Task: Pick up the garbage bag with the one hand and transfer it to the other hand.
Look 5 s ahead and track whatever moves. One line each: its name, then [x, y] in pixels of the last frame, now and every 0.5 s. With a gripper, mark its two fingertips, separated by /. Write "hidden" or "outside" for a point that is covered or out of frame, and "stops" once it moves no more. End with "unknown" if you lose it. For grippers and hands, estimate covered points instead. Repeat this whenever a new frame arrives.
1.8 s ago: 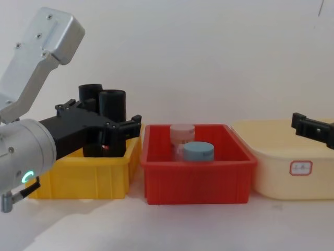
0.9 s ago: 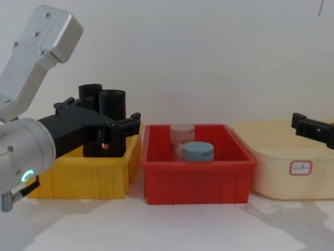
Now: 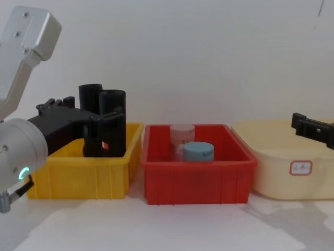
black garbage bag roll: [113, 136] [113, 136] [113, 136] [115, 121] [116, 106] [133, 82] [167, 63] [216, 63] [269, 72] [322, 80] [328, 82]
left gripper: [69, 102]/[119, 113] [77, 109]/[123, 119] [91, 106]/[132, 115] [97, 89]/[132, 95] [104, 71]/[132, 75] [123, 47]/[148, 48] [158, 26]/[183, 26] [210, 26]/[232, 24] [264, 33]/[283, 32] [318, 41]/[333, 39] [325, 43]/[333, 41]

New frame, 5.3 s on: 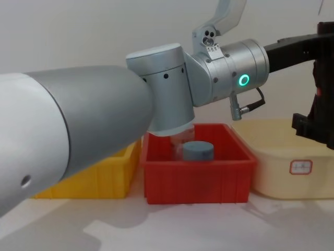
left gripper: [327, 43]/[333, 41] [327, 44]/[333, 42] [327, 44]/[333, 42] [327, 44]/[333, 42] [327, 44]/[333, 42] [327, 44]/[333, 42] [327, 44]/[333, 42] [322, 42]/[333, 42] [321, 41]/[333, 42] [320, 41]/[333, 42] [312, 35]/[333, 34]
right gripper: [296, 121]/[333, 113] [306, 122]/[333, 114] [311, 124]/[333, 116] [308, 120]/[333, 112] [306, 116]/[333, 108] [305, 112]/[333, 106] [308, 111]/[333, 106] [310, 109]/[333, 104] outside outside outside

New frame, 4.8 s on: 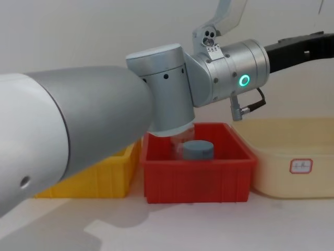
jar with blue lid: [198, 165] [198, 165] [198, 165] [198, 165] [198, 165] [198, 165] [198, 165] [198, 165] [198, 165] [198, 165] [204, 156]
left gripper: [320, 41]/[333, 42] [299, 26]/[333, 23] outside outside outside outside outside outside outside outside outside
right gripper: outside outside outside outside [244, 95]/[284, 82] [229, 108]/[268, 96] [209, 125]/[247, 113] [189, 142]/[225, 130] [188, 144]/[223, 132] [187, 148]/[218, 137] [192, 143]/[216, 134]

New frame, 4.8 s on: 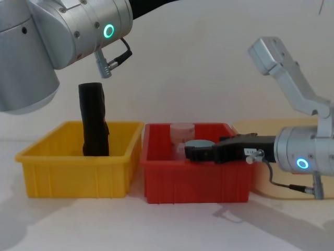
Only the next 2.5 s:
jar with blue lid: [199, 164] [212, 143] [224, 123] [236, 102] [260, 121] [285, 141]
right gripper: [187, 152]/[211, 142] [200, 130]/[223, 122] [213, 109]/[234, 103] [226, 87]/[245, 83] [257, 96]/[282, 90] [287, 104]/[319, 98]

